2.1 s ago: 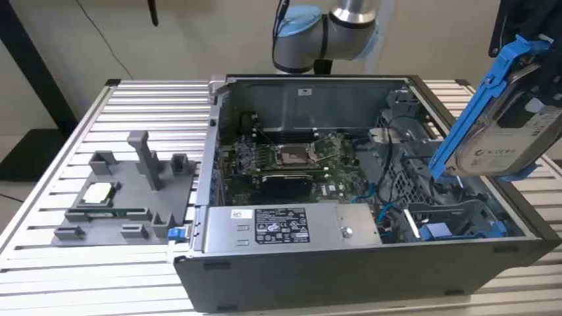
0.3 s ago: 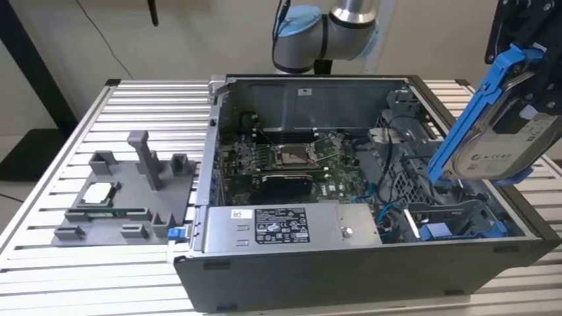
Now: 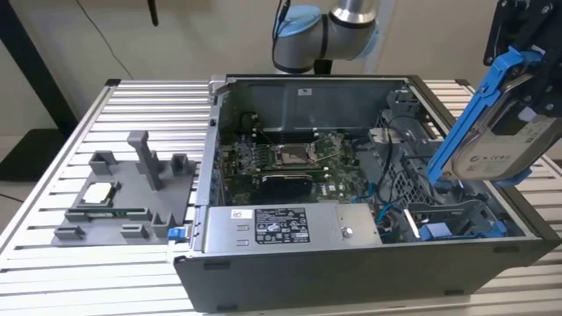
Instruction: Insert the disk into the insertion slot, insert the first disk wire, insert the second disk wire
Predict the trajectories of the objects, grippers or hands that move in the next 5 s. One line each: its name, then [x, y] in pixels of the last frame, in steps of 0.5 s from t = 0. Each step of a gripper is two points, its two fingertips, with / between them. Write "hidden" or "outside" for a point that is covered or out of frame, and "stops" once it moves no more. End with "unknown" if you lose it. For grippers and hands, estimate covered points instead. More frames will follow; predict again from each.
hard disk in blue caddy: [509, 122] [507, 125] [506, 126] [505, 128] [503, 130] [502, 133] [500, 136] [497, 140] [494, 144] [491, 150] [488, 154]
gripper: [487, 117]/[501, 132] [485, 120]/[499, 134] [484, 122]/[498, 136] [483, 124]/[496, 138] [481, 126]/[495, 140] [479, 129]/[493, 143] [477, 131]/[491, 146] [475, 135]/[488, 149] [473, 139]/[485, 154] [471, 144]/[483, 158] [469, 148]/[481, 163]

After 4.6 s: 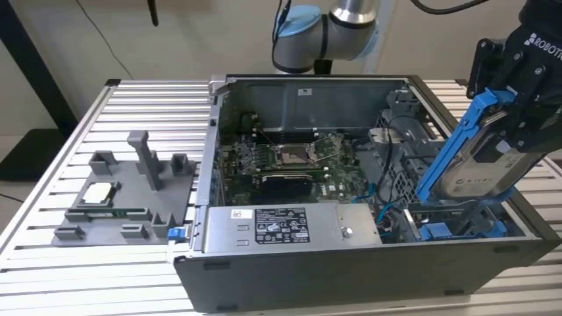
hard disk in blue caddy: [490, 151] [487, 155] [485, 160] [482, 165] [479, 169] [478, 172] [477, 175] [475, 178] [474, 181] [472, 184] [470, 188]
gripper: [471, 145]/[483, 159] [469, 149]/[481, 164] [468, 153]/[480, 168] [466, 158]/[477, 172] [463, 162]/[475, 177] [462, 166]/[473, 181] [461, 168]/[472, 183] [460, 171]/[470, 186] [457, 174]/[468, 189] [454, 179]/[464, 194] [451, 184]/[461, 198]

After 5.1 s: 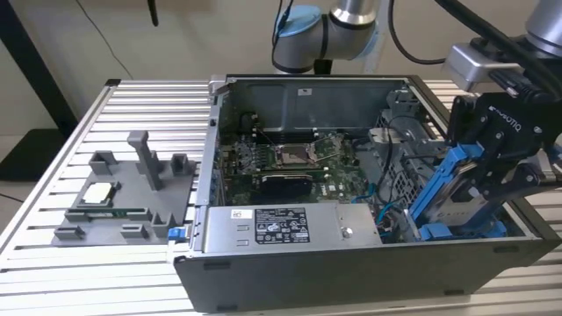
gripper: [450, 184]/[460, 199] [449, 186]/[459, 201] [449, 185]/[460, 202] [448, 183]/[461, 203] [448, 184]/[461, 202] [450, 185]/[460, 200] [448, 182]/[461, 202] [443, 179]/[456, 199] [439, 176]/[450, 196] [440, 178]/[449, 193] [441, 176]/[450, 191]

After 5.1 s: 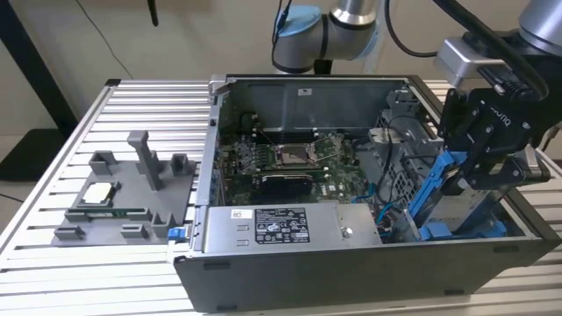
hard disk in blue caddy: [463, 192] [455, 208] [450, 221] stops
gripper: [441, 176]/[450, 191] [441, 174]/[451, 192] [442, 170]/[454, 191] [444, 166]/[456, 187] [445, 165]/[458, 186] [446, 163]/[459, 183] [444, 159]/[456, 179] [441, 156]/[453, 175] [439, 153]/[451, 172] stops

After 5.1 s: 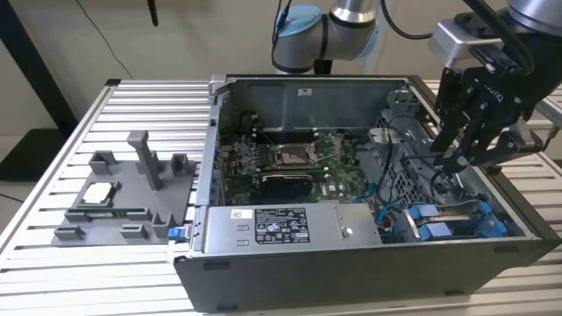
gripper: [438, 150]/[450, 169] [438, 150]/[450, 169] [436, 150]/[449, 168] [436, 149]/[448, 167] [439, 152]/[447, 164] [441, 155]/[444, 161] [441, 156]/[445, 161] [443, 157]/[447, 162] [446, 159]/[450, 165] [449, 162]/[453, 168] [451, 164]/[455, 170]

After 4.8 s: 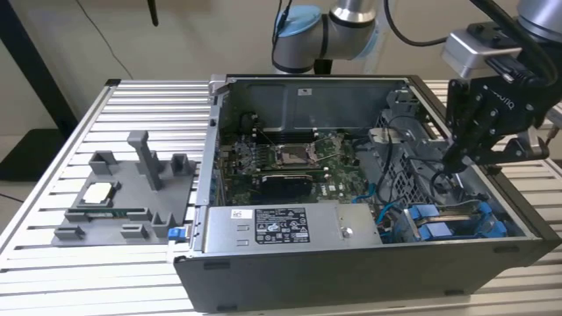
gripper: [450, 164]/[454, 169] [451, 165]/[455, 170] [451, 165]/[455, 171] [452, 167]/[456, 172] [453, 168]/[457, 174] [454, 170]/[458, 176] [455, 172]/[459, 177] [456, 173]/[460, 179] [457, 175]/[461, 181] [458, 177]/[462, 183] [460, 181]/[465, 187]

